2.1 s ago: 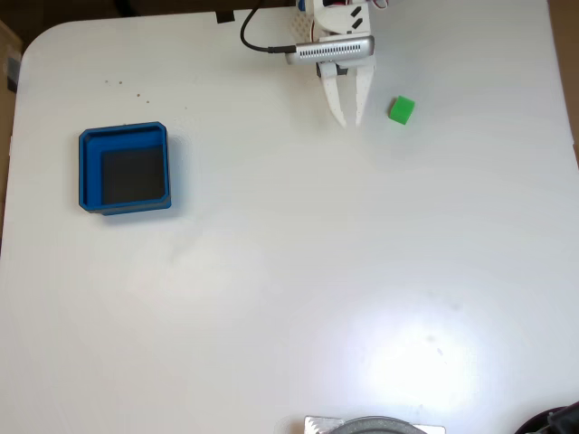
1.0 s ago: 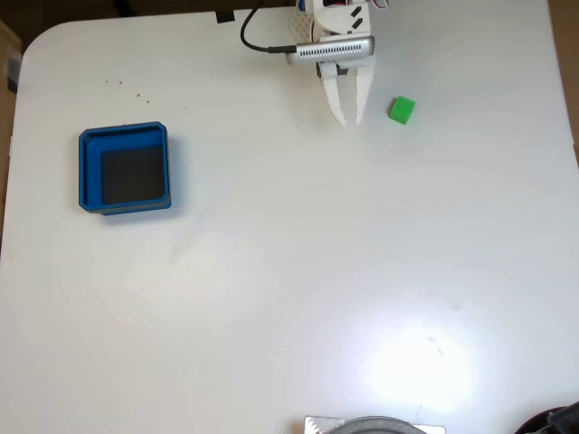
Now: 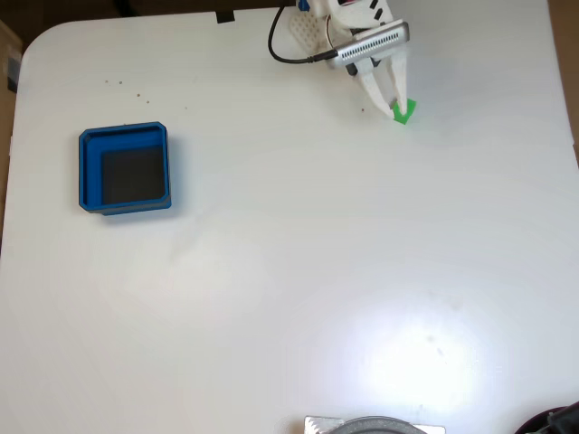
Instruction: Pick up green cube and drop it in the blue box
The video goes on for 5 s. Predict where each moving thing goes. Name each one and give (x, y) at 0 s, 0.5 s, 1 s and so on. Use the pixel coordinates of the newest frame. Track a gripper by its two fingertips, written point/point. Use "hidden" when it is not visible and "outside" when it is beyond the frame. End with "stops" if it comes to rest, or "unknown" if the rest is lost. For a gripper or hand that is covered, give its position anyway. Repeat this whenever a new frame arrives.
white gripper: (393, 118)/(404, 113) (394, 117)/(405, 112) (402, 100)/(414, 96) (414, 92)/(428, 87) (446, 78)/(458, 72) (471, 63)/(481, 56) (471, 57)/(481, 49) (472, 54)/(483, 46) (461, 62)/(472, 55) (439, 66)/(449, 61) (430, 69)/(441, 64)

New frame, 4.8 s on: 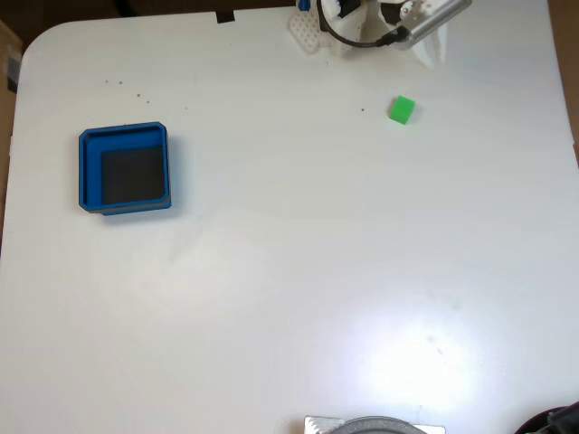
white gripper: (432, 67)/(442, 62) (427, 71)/(438, 67) (421, 72)/(431, 67) (414, 73)/(423, 65) (410, 80)/(422, 69) (411, 85)/(418, 68) (409, 92)/(417, 69) (404, 100)/(414, 75) (397, 108)/(411, 84) (394, 114)/(409, 89) (395, 116)/(411, 90)

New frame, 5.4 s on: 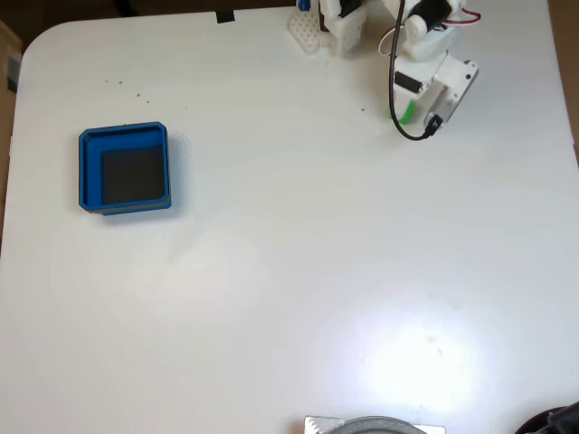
white gripper: (396, 118)/(412, 91) (390, 121)/(406, 95) (391, 120)/(406, 94) (391, 123)/(407, 96) (391, 127)/(407, 98) (390, 130)/(405, 102) (395, 125)/(405, 102) (397, 122)/(405, 102) (397, 120)/(406, 102) (394, 116)/(407, 99) (392, 112)/(409, 97)

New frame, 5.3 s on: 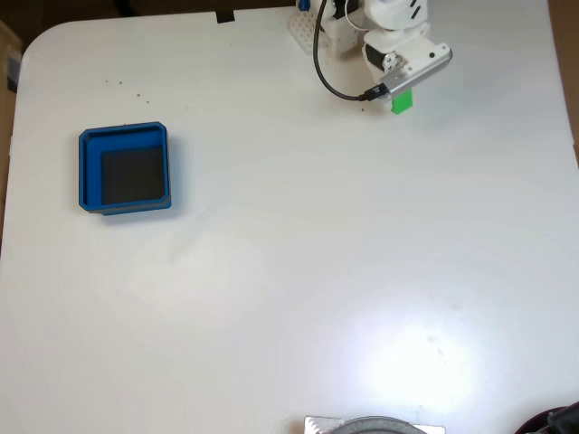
green cube: (400, 100) (376, 122) (352, 143) (295, 128) (239, 114) (189, 98) (168, 83) (162, 98) (130, 131) (122, 156) (116, 167)
white gripper: (391, 109)/(410, 95) (366, 130)/(388, 121) (341, 150)/(366, 146) (284, 132)/(308, 135) (227, 115)/(249, 124) (176, 96)/(197, 111) (157, 80)/(177, 96) (150, 94)/(170, 112) (119, 126)/(138, 143) (112, 151)/(130, 168) (106, 161)/(124, 178)

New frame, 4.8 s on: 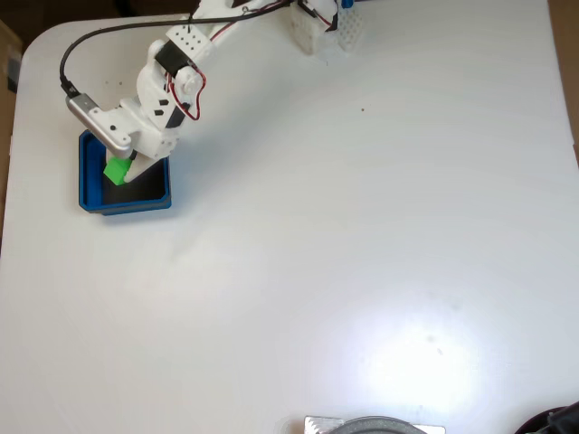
green cube: (118, 170) (114, 163) (113, 162) (129, 169) (144, 176) stops
white gripper: (108, 164)/(126, 181) (104, 158)/(122, 175) (103, 157)/(121, 174) (101, 154)/(120, 174) (99, 141)/(119, 164) (110, 114)/(131, 137) (148, 95)/(170, 116) (185, 76)/(208, 96) (199, 73)/(222, 93) (200, 71)/(222, 91) (255, 109)/(285, 118)

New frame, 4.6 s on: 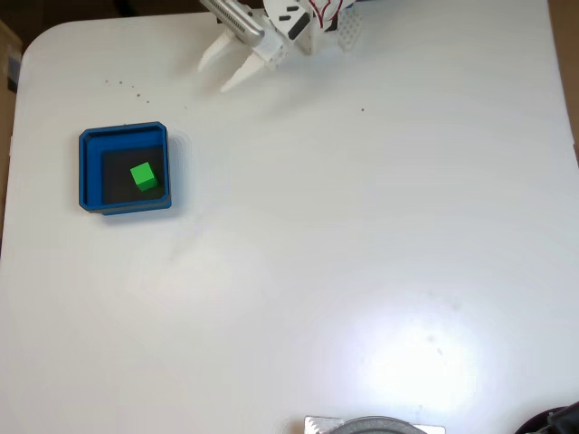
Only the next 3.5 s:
white gripper: (199, 70)/(222, 90) (275, 124)/(308, 128) (348, 131)/(378, 125) (367, 127)/(389, 120) (371, 125)/(385, 121) (366, 126)/(379, 123) stops

